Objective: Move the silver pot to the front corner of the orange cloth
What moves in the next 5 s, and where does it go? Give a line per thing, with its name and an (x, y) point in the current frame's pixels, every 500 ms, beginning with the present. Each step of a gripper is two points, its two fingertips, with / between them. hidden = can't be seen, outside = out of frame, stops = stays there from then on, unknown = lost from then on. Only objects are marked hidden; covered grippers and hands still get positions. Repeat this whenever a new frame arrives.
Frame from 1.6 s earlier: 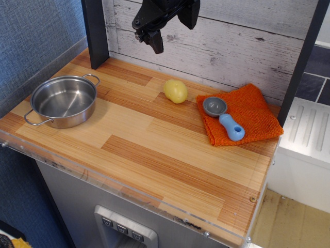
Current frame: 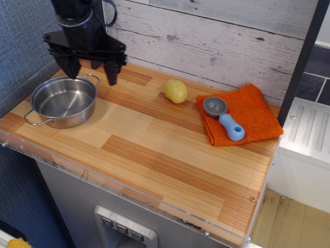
silver pot: (64, 101) (64, 101) (64, 101) (63, 102) (57, 108) (57, 106) (77, 94) (110, 87) (160, 115) (180, 147) (182, 156)
black gripper: (74, 79)/(112, 85) (57, 91)/(95, 101) (63, 108)/(99, 117) (73, 115)/(97, 122) (82, 115)/(92, 121) (82, 112)/(91, 118) (102, 99)/(111, 105) (135, 94)/(143, 100) (182, 130)/(190, 138) (200, 168)/(208, 177) (199, 179)/(207, 189)

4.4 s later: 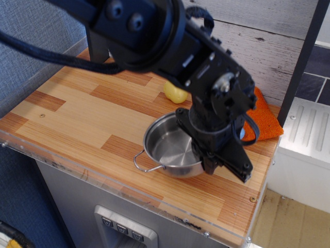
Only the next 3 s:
silver pot: (180, 145) (181, 155) (186, 160) stops
black gripper: (201, 165)/(209, 174) (198, 178)/(206, 188) (203, 183)/(212, 193) (199, 173)/(221, 194) (197, 161)/(230, 191) (198, 134)/(233, 162) (199, 119)/(235, 146)

